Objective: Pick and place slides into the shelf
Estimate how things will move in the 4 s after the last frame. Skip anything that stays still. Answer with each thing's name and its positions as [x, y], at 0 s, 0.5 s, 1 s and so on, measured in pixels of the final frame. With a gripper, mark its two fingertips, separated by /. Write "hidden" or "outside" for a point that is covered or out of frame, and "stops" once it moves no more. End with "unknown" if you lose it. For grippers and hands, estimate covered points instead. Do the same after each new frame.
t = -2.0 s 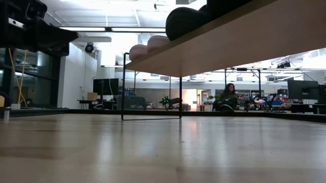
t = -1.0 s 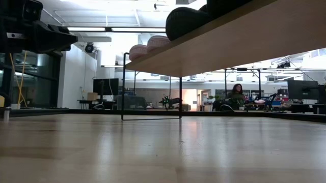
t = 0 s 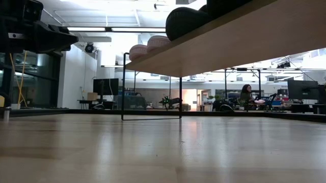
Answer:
right gripper: outside outside [298, 35]/[295, 37] [256, 50]/[254, 52] [257, 53]/[255, 55] stops

